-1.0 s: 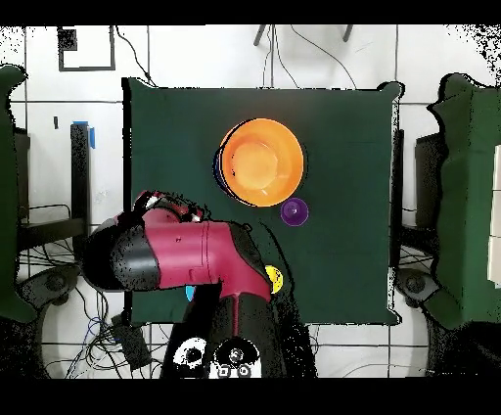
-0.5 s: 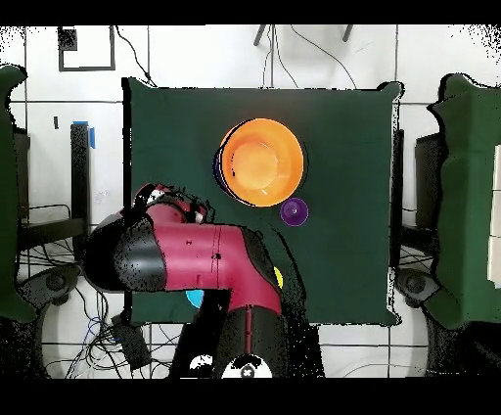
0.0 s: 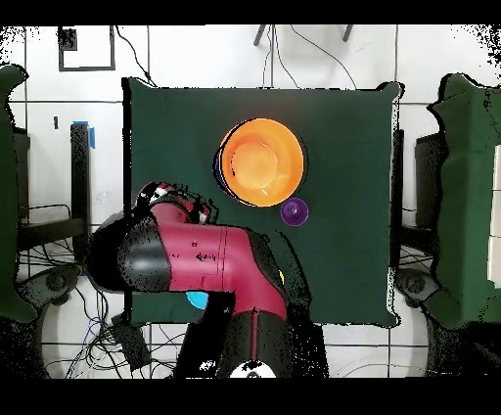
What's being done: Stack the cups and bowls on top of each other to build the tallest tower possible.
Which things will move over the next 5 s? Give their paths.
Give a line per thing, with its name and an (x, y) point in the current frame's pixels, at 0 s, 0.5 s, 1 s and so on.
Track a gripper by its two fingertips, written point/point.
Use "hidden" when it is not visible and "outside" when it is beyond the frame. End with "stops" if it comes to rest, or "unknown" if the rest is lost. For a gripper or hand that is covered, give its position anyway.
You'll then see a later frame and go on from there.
gripper: (180, 185)/(197, 196) (194, 180)/(210, 192) (246, 170)/(260, 184) (289, 164)/(301, 181) (277, 160)/(290, 176) (267, 155)/(281, 169) (260, 149)/(274, 161) (255, 160)/(268, 171) (258, 155)/(271, 166) (265, 151)/(279, 163) (242, 158)/(258, 169)

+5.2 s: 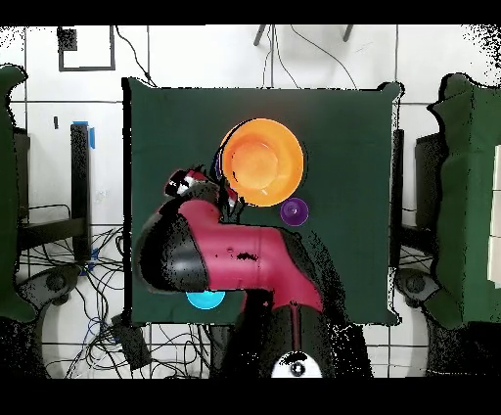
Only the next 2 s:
gripper: (206, 165)/(224, 175) (183, 170)/(200, 179) (201, 160)/(216, 170) (212, 159)/(226, 170) (198, 163)/(213, 174)

